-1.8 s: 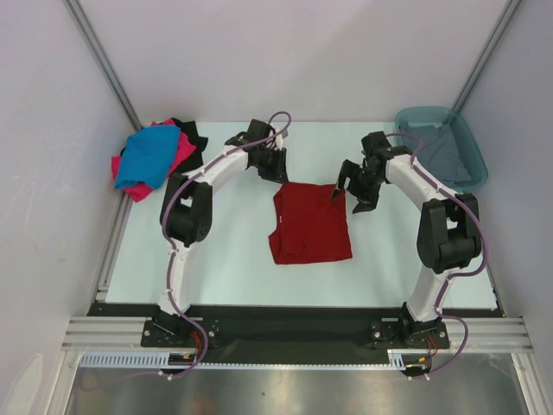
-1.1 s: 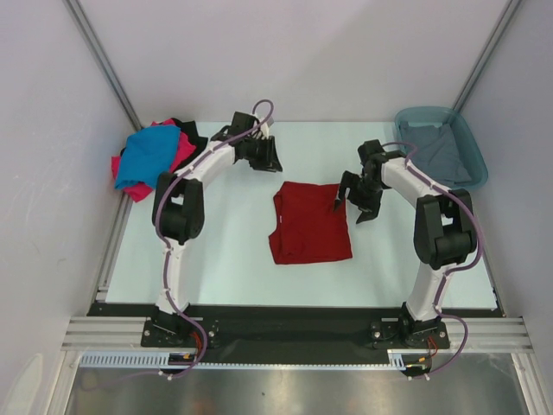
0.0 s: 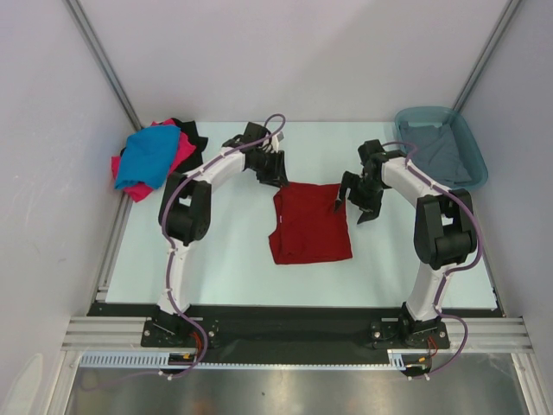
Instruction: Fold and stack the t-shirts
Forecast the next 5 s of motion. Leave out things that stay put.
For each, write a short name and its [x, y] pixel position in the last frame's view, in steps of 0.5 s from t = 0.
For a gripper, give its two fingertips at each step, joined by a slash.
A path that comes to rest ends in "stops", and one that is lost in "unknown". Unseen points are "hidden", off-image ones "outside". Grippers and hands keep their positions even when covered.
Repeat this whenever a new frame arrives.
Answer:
robot's left gripper: [281, 186]/[288, 186] [282, 191]/[286, 191] [284, 190]/[284, 190] [280, 182]/[280, 182] [275, 180]/[275, 180] [271, 179]/[271, 179] [256, 174]/[277, 171] [262, 186]/[283, 181] [268, 221]/[288, 216] [281, 235]/[299, 229] [297, 253]/[317, 250]
robot's right gripper: [336, 211]/[358, 222] [335, 209]/[358, 220] [335, 210]/[357, 221] [333, 213]/[355, 223] [328, 226]/[351, 234] [331, 228]/[355, 235] [328, 199]/[353, 205] [327, 179]/[351, 186] [332, 191]/[356, 196] [323, 182]/[345, 185] [326, 191]/[349, 193]

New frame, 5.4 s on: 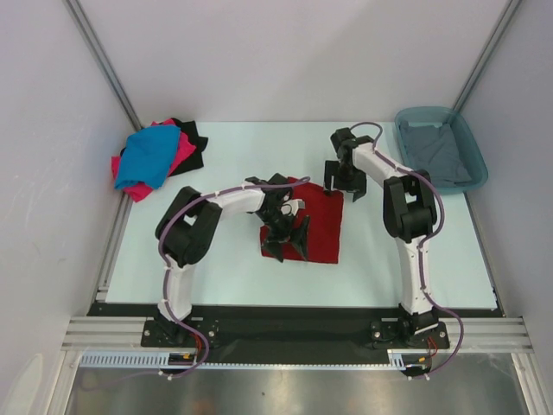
folded dark red t-shirt: [304, 222] [303, 228] [302, 234] stops
robot's left gripper: [282, 260]/[305, 258] [258, 242]/[283, 243] [257, 210]/[282, 211] [251, 216]/[277, 217] [256, 212]/[281, 211] [262, 213]/[287, 210] [271, 213]/[294, 208] [278, 211]/[300, 204] [268, 210]/[292, 206] [266, 209]/[290, 206] [264, 209]/[288, 207]
robot's right gripper: [331, 199]/[354, 201] [338, 226]/[363, 227] [342, 239]/[368, 239] [341, 206]/[365, 214] [331, 198]/[349, 209] [328, 201]/[343, 214] [312, 206]/[325, 219] [307, 206]/[321, 219] [339, 183]/[359, 191] [344, 201]/[361, 208] [356, 214]/[356, 214]

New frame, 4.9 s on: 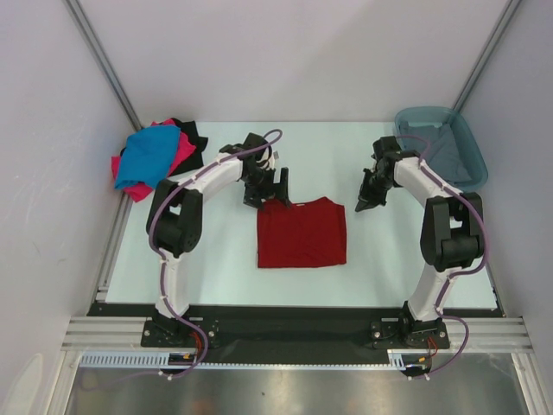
robot's left gripper: [264, 209]/[288, 207] [263, 209]/[287, 206] [269, 209]/[292, 205] [272, 212]/[295, 208] [273, 206]/[296, 203] [277, 208]/[299, 204] [271, 221]/[294, 218] [265, 218]/[288, 216] [265, 211]/[287, 208] [281, 227]/[302, 225] [266, 244]/[289, 244]
robot's right gripper: [357, 210]/[357, 210] [347, 220]/[347, 220] [326, 221]/[326, 221] [333, 211]/[333, 211] [335, 205]/[335, 205] [321, 212]/[321, 212] [326, 220]/[326, 220] [338, 215]/[338, 215] [329, 208]/[329, 208] [326, 240]/[326, 240] [332, 250]/[332, 250]

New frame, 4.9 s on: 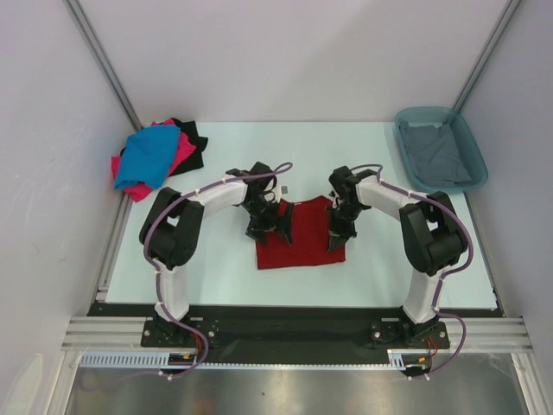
robot's left gripper: [267, 244]/[291, 244] [257, 240]/[282, 243] [250, 201]/[278, 203] [243, 200]/[271, 198] [255, 202]/[283, 201] [259, 203]/[287, 202] [255, 205]/[283, 202] [249, 224]/[273, 217] [250, 230]/[273, 221] [252, 225]/[275, 216] [270, 225]/[290, 216]
robot's right gripper: [329, 251]/[329, 251] [347, 240]/[347, 240] [333, 184]/[353, 188] [308, 200]/[339, 203] [300, 205]/[331, 206] [303, 206]/[334, 207] [309, 203]/[339, 206] [317, 207]/[348, 211] [323, 210]/[353, 215] [324, 211]/[354, 217] [325, 213]/[355, 219]

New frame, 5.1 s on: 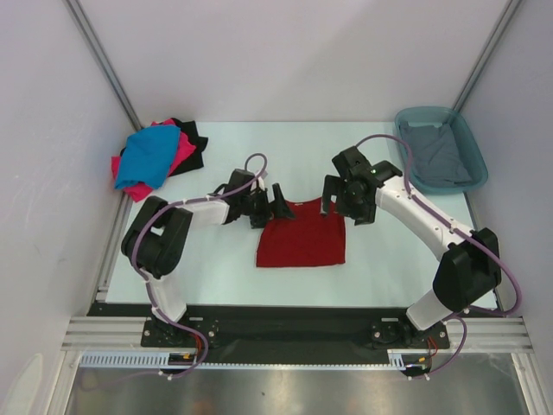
folded dark red t-shirt: [303, 234] [313, 240] [293, 176] [243, 128] [192, 130] [173, 130] [160, 134] [158, 146] [157, 152] [150, 154] [150, 154]
robot's left gripper: [275, 226]/[295, 218] [290, 234]/[290, 234] [291, 181]/[291, 181] [237, 115]/[237, 115] [183, 108]/[183, 108] [159, 113]/[159, 113] [138, 123]/[138, 123] [131, 146]/[132, 145] [111, 156]/[134, 139] [178, 136]/[204, 124] [219, 159]/[247, 152]
robot's right gripper: [325, 216]/[355, 222] [328, 222]/[358, 229] [330, 211]/[359, 219] [328, 185]/[356, 190] [326, 186]/[353, 191] [325, 187]/[352, 192] [323, 188]/[350, 192] [322, 188]/[349, 192] [322, 188]/[348, 192] [323, 187]/[350, 191] [311, 200]/[339, 202]

